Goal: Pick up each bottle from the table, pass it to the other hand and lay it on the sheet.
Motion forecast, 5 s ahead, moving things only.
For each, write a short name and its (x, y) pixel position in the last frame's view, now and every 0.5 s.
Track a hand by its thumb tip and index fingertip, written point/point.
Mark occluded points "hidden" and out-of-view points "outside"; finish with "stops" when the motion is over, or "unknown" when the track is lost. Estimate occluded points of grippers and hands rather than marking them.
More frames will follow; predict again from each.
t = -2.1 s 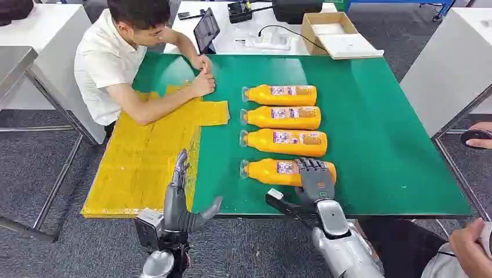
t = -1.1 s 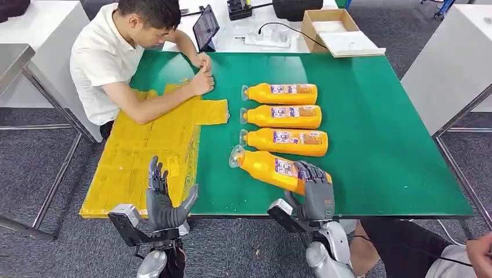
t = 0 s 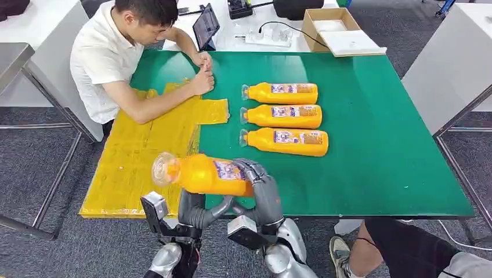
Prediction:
orange detergent bottle: (209, 175) (193, 181) (187, 175) (182, 159) (176, 149) (167, 154) (167, 157) (168, 159) stops
orange detergent bottle: (285, 142) (285, 142) (285, 142) (285, 142) (285, 142) (285, 142) (285, 142) (288, 143) (289, 143) (291, 173) (288, 171)
left robot hand: (231, 197)/(195, 156) (222, 187)/(194, 146) (216, 181)/(193, 158) (206, 165)/(165, 153) (188, 157)/(174, 132) (184, 164)/(172, 137) (183, 170)/(177, 137) (182, 170)/(181, 138) (201, 157)/(181, 115) (159, 123)/(88, 84) (173, 153)/(107, 110)
right robot hand: (233, 203)/(234, 160) (213, 209)/(214, 166) (206, 216)/(216, 166) (210, 236)/(224, 176) (225, 234)/(236, 175) (232, 225)/(244, 169) (244, 218)/(255, 166) (247, 216)/(257, 166) (247, 218)/(257, 170) (245, 223)/(261, 174) (281, 194)/(293, 152)
left hand in image of man in white shirt: (204, 66)/(211, 72) (205, 66)/(212, 72) (206, 66)/(213, 73) (207, 67)/(215, 73) (210, 71)/(216, 76) (239, 104)/(243, 117) (250, 122)/(252, 135) (252, 125)/(254, 138) (254, 124)/(255, 138) (251, 154)/(253, 167) (231, 147)/(234, 164)
operator's left hand with red bead bracelet: outside outside (490, 247)/(475, 252) (477, 217)/(439, 220) (423, 200)/(388, 201) (410, 197)/(376, 200) (443, 186)/(402, 188) (481, 169)/(451, 183) outside outside outside

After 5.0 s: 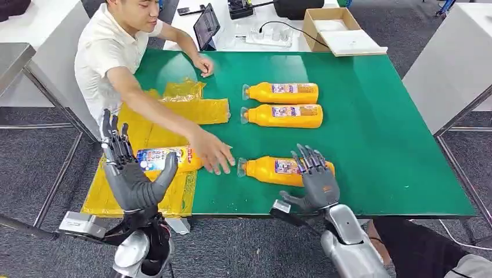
orange detergent bottle: (170, 160) (172, 117) (175, 88) stops
orange detergent bottle: (288, 171) (287, 171) (287, 167) (288, 163) (284, 159) (282, 136) (250, 142) (194, 174) (187, 176) (185, 175) (175, 167)
left robot hand: (173, 153)/(107, 110) (182, 158)/(119, 113) (187, 158)/(127, 113) (190, 159)/(132, 114) (187, 158)/(131, 117) (210, 174)/(170, 134) (228, 186)/(195, 141) (229, 186)/(190, 136) (222, 181)/(184, 136) (221, 180)/(184, 137) (206, 174)/(166, 144)
right robot hand: (281, 194)/(293, 152) (298, 188)/(299, 149) (300, 184)/(300, 146) (299, 179)/(304, 146) (297, 176)/(303, 148) (287, 159)/(301, 126) (258, 168)/(269, 128) (219, 203)/(211, 157) (213, 206)/(206, 160) (212, 207)/(206, 161) (223, 218)/(227, 170)
left hand in image of man in white shirt: (231, 147)/(234, 164) (202, 108)/(207, 120) (208, 68)/(213, 76) (206, 57)/(212, 65) stops
right hand in image of man in white shirt: (204, 69)/(203, 76) (204, 69)/(203, 76) (199, 64)/(203, 70) (196, 60)/(203, 60) (196, 58)/(203, 52) (196, 59)/(203, 53) stops

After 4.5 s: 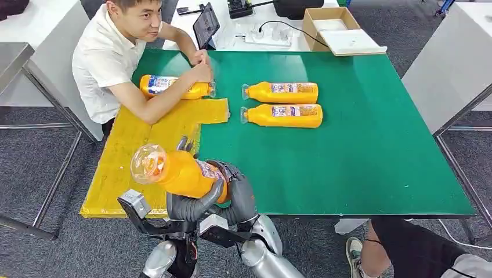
orange detergent bottle: (185, 175) (175, 167) (165, 159) (175, 159) (178, 163) (179, 163) (180, 164) (179, 164) (179, 164) (179, 164) (178, 150)
orange detergent bottle: (283, 116) (283, 116) (283, 116) (283, 116) (283, 116) (283, 116) (283, 116) (283, 116) (286, 122) (289, 155) (289, 167)
left robot hand: (221, 180)/(184, 137) (206, 174)/(166, 144) (191, 167)/(148, 152) (189, 171)/(169, 144) (190, 175)/(182, 145) (191, 178)/(188, 141) (197, 175)/(193, 130) (195, 148)/(168, 103) (171, 137)/(116, 93) (183, 159)/(129, 116) (195, 166)/(142, 122)
right robot hand: (212, 207)/(206, 161) (223, 218)/(227, 170) (234, 229)/(248, 180) (237, 227)/(248, 179) (238, 224)/(246, 178) (241, 221)/(248, 178) (243, 220)/(250, 178) (238, 223)/(248, 181) (241, 221)/(260, 175) (281, 203)/(292, 162) (298, 192)/(305, 153)
left hand in image of man in white shirt: (204, 60)/(211, 67) (204, 60)/(211, 67) (204, 60)/(211, 67) (204, 60)/(211, 67) (204, 61)/(211, 68) (205, 62)/(212, 68) (206, 60)/(213, 66) (215, 66)/(221, 73) (246, 114)/(250, 127) (251, 144)/(253, 159) (237, 141)/(239, 154)
right hand in image of man in white shirt: (198, 60)/(204, 56) (198, 60)/(204, 56) (198, 60)/(204, 56) (198, 60)/(204, 56) (198, 61)/(205, 58) (199, 62)/(206, 59) (198, 62)/(205, 60) (197, 62)/(202, 64) (200, 67)/(201, 73) stops
operator's left hand with red bead bracelet: outside outside (480, 217)/(427, 206) (420, 191)/(385, 191) (421, 188)/(383, 189) (455, 178)/(413, 170) (487, 164)/(446, 146) outside outside outside outside
operator's right hand: outside outside outside outside outside outside outside outside outside (490, 136)/(478, 120) (480, 141)/(470, 124)

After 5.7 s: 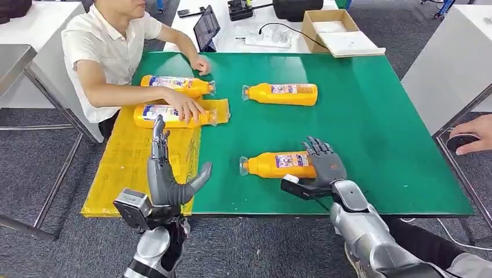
orange detergent bottle: (174, 116) (175, 118) (173, 118) (173, 110) (173, 105) stops
orange detergent bottle: (287, 165) (288, 161) (270, 154) (276, 140) (232, 164) (198, 186) (199, 186) (199, 179) (193, 159) (171, 153) (165, 156)
left robot hand: (209, 163)/(161, 116) (214, 164)/(168, 116) (210, 170)/(169, 131) (215, 186)/(176, 146) (224, 198)/(184, 159) (226, 198)/(190, 158) (226, 194)/(192, 160) (222, 187)/(186, 165) (202, 173)/(179, 143) (186, 161)/(172, 133) (182, 164)/(171, 136)
right robot hand: (301, 182)/(304, 143) (300, 177)/(305, 147) (284, 182)/(293, 151) (276, 170)/(294, 140) (239, 196)/(249, 160) (214, 219)/(216, 179) (209, 224)/(215, 177) (203, 226)/(217, 174) (224, 217)/(224, 174) (227, 216)/(222, 177) (227, 215)/(222, 180)
left hand in image of man in white shirt: (200, 107)/(204, 114) (192, 141)/(194, 147) (192, 142)/(196, 146) (188, 118)/(197, 127) (191, 114)/(197, 121) (194, 118)/(197, 122) stops
operator's left hand with red bead bracelet: outside outside outside outside (491, 217)/(484, 228) (491, 220)/(486, 230) outside outside (432, 212)/(401, 216) (406, 208)/(375, 210) (434, 200)/(400, 197)
operator's right hand: (457, 152)/(450, 134) (469, 135)/(457, 125) outside outside outside outside outside outside outside outside outside

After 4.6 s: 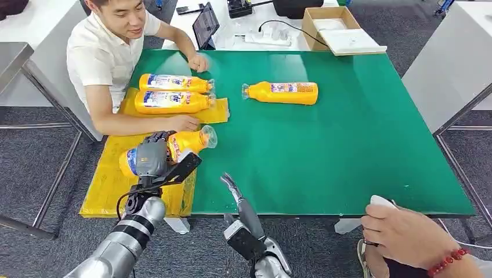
orange detergent bottle: (166, 152) (165, 157) (163, 162) (178, 163) (187, 165) (187, 165) (187, 165) (186, 164) (173, 135) (170, 124) (170, 123)
orange detergent bottle: (281, 94) (281, 94) (281, 94) (281, 94) (281, 94) (283, 105) (286, 135) (289, 164) (292, 167) (293, 165) (296, 159)
left robot hand: (183, 159)/(171, 131) (182, 165)/(171, 137) (181, 170)/(172, 144) (206, 176)/(199, 138) (218, 164)/(194, 116) (206, 143)/(154, 93) (191, 147)/(131, 103) (176, 151)/(108, 112) (175, 153)/(108, 114) (179, 153)/(112, 112) (185, 152)/(123, 109)
right robot hand: (227, 216)/(221, 177) (227, 215)/(222, 180) (228, 214)/(223, 183) (232, 216)/(230, 184) (236, 218)/(236, 186) (246, 214)/(248, 180) (267, 200)/(273, 162) (288, 186)/(298, 145) (300, 184)/(308, 145) (303, 181)/(312, 145) (310, 176)/(317, 148)
left hand in image of man in white shirt: (196, 118)/(199, 123) (196, 119)/(199, 123) (196, 119)/(199, 124) (196, 119)/(199, 124) (210, 106)/(214, 111) (231, 98)/(235, 105) (228, 125)/(232, 134) (225, 152)/(229, 163) (205, 130)/(210, 141) (148, 107)/(153, 117) (125, 107)/(129, 113)
right hand in image of man in white shirt: (196, 65)/(199, 72) (197, 67)/(200, 74) (198, 69)/(201, 75) (198, 70)/(201, 76) (198, 70)/(201, 76) (198, 70)/(202, 76) (198, 70)/(202, 76) (198, 70)/(202, 76) (198, 70)/(202, 77) (196, 69)/(200, 75) (173, 59)/(178, 63)
operator's left hand with red bead bracelet: (400, 207)/(368, 208) (443, 198)/(408, 194) (486, 190)/(447, 180) outside outside outside outside outside outside outside outside
operator's right hand: outside outside outside outside outside outside outside (490, 138)/(477, 121) (490, 139)/(484, 121) (490, 138)/(488, 121) (491, 135)/(489, 122)

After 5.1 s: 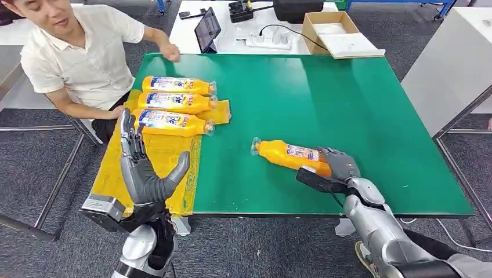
orange detergent bottle: (297, 157) (273, 156) (281, 142) (206, 170) (201, 175) (199, 177) (202, 175) (196, 170) (182, 166) (182, 164) (175, 165)
left robot hand: (187, 152)/(126, 108) (188, 157)/(137, 125) (211, 180)/(173, 139) (221, 189)/(183, 139) (224, 187)/(194, 142) (227, 184)/(198, 147) (228, 183)/(195, 155) (212, 182)/(188, 151) (195, 174)/(190, 144) (196, 172)/(192, 143) (192, 175)/(188, 147)
right robot hand: (311, 175)/(318, 148) (284, 186)/(294, 154) (282, 172)/(303, 143) (223, 200)/(233, 160) (221, 206)/(223, 165) (217, 213)/(217, 167) (211, 221)/(219, 166) (232, 219)/(239, 169) (264, 205)/(269, 166) (262, 200)/(266, 162) (261, 198)/(264, 161)
left hand in image of man in white shirt: (123, 108)/(127, 114) (120, 112)/(125, 118) (118, 115)/(123, 121) (117, 115)/(121, 121) (119, 109)/(123, 116) (121, 105)/(124, 113) outside outside outside outside outside
right hand in image of man in white shirt: (168, 56)/(173, 61) (129, 80)/(131, 86) outside outside outside outside outside outside outside outside outside
operator's left hand with red bead bracelet: outside outside outside outside outside outside outside (487, 233)/(450, 237) (442, 207)/(408, 214) (403, 208)/(374, 211) (451, 201)/(408, 201)

